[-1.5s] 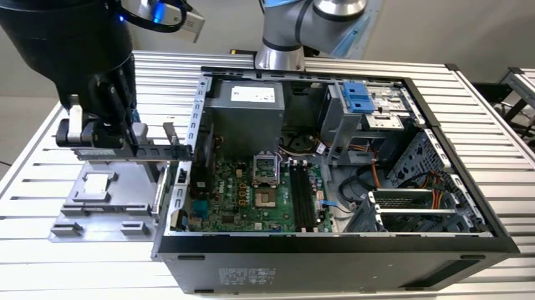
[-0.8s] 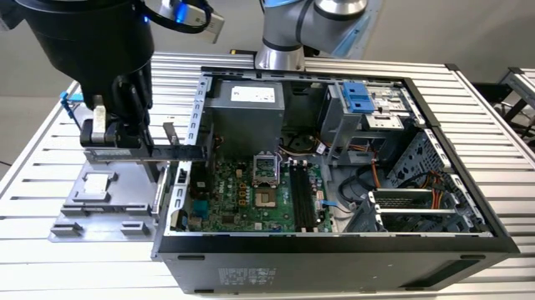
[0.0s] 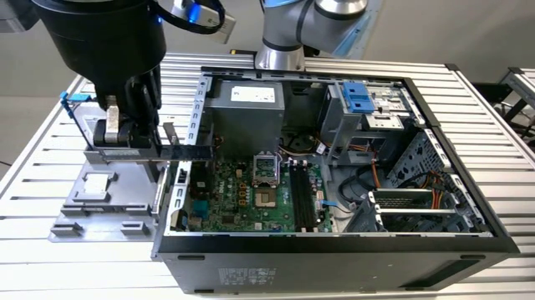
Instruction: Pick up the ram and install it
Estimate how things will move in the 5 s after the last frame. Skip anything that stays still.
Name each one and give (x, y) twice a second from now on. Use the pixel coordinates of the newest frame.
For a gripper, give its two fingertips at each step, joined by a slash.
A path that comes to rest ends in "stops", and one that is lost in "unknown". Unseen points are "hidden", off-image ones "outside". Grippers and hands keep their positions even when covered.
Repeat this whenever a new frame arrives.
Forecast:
RAM stick: (155, 153) (172, 153) (188, 153) (205, 153) (223, 153) (242, 153) (260, 153) (279, 153) (298, 153) (318, 153) (339, 153)
gripper: (153, 151)/(153, 151) (163, 151)/(163, 151) (180, 151)/(180, 151) (199, 151)/(199, 151) (218, 151)/(218, 151) (238, 152)/(238, 152) (257, 152)/(257, 152) (276, 152)/(276, 152) (294, 152)/(294, 152) (312, 152)/(312, 152) (331, 152)/(331, 152)

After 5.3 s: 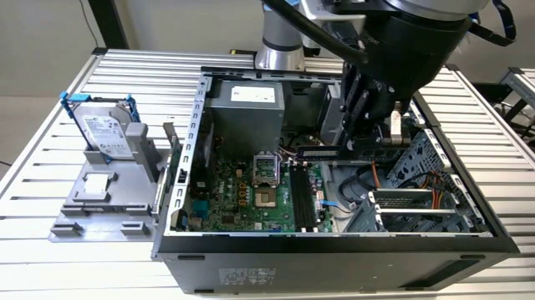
RAM stick: (351, 153) (353, 153) (354, 153) (354, 152) (352, 145) (349, 137) (346, 129) (344, 122) (342, 119) stops
gripper: (341, 152)/(341, 152) (347, 152)/(347, 152) (348, 152)/(348, 152) (348, 152)/(348, 152) (346, 146)/(346, 146) (342, 136)/(342, 136) (340, 128)/(340, 128) (338, 121)/(338, 121) stops

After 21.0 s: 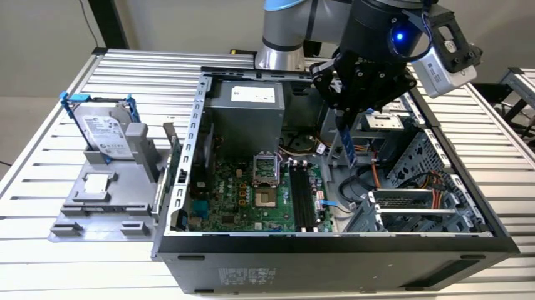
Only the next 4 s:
RAM stick: (344, 131) (344, 131) (344, 131) (343, 133) (341, 137) (339, 141) (338, 145) (336, 150) (334, 154)
gripper: (342, 126)/(342, 126) (342, 126)/(342, 126) (342, 125)/(342, 125) (341, 126)/(341, 126) (339, 130)/(339, 130) (337, 134)/(337, 134) (336, 138)/(336, 138) (334, 142)/(334, 142) (332, 146)/(332, 146)

